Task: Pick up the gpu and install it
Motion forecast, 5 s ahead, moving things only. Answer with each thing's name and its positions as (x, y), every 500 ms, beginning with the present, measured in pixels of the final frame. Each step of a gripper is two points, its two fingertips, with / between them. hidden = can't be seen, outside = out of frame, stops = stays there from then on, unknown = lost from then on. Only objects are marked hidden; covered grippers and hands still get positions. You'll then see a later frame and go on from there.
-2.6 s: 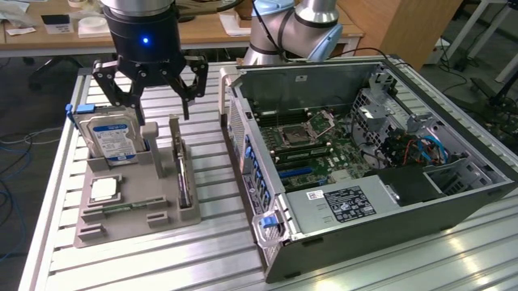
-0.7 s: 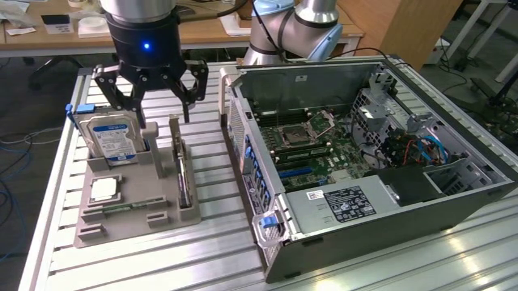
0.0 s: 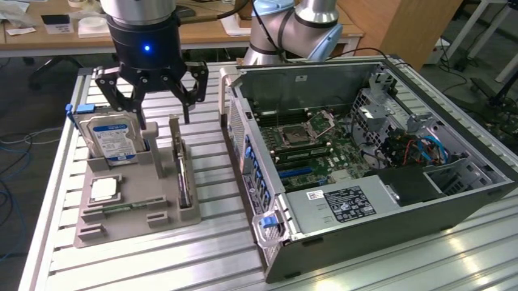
gripper: (185, 122)/(146, 127) (185, 123)/(146, 128) (185, 123)/(146, 129) (185, 124)/(146, 130) (185, 126)/(147, 131) (186, 128)/(148, 133) (186, 129)/(148, 135) (186, 131)/(148, 136) stops

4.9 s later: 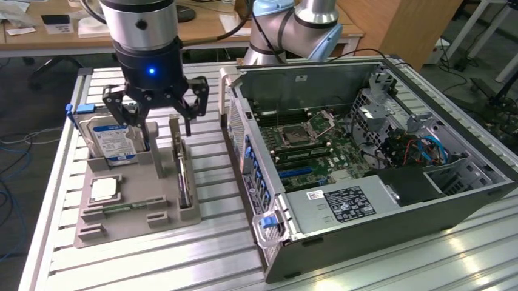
gripper: (187, 134)/(149, 140) (187, 135)/(150, 141) (187, 137)/(150, 142) (187, 138)/(150, 144) (187, 139)/(151, 145) (187, 141)/(151, 146) (188, 142)/(151, 148) (188, 145)/(152, 150) (188, 148)/(153, 154) stops

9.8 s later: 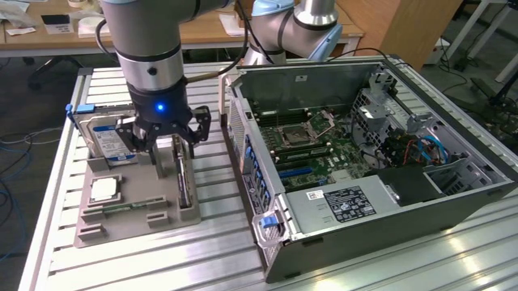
gripper: (190, 156)/(156, 162) (190, 157)/(156, 163) (190, 157)/(156, 163) (190, 158)/(156, 164) (191, 159)/(157, 165) (191, 160)/(157, 166) (192, 161)/(158, 167) (192, 162)/(158, 168) (192, 162)/(158, 168) (192, 164)/(159, 170) (194, 167)/(160, 173)

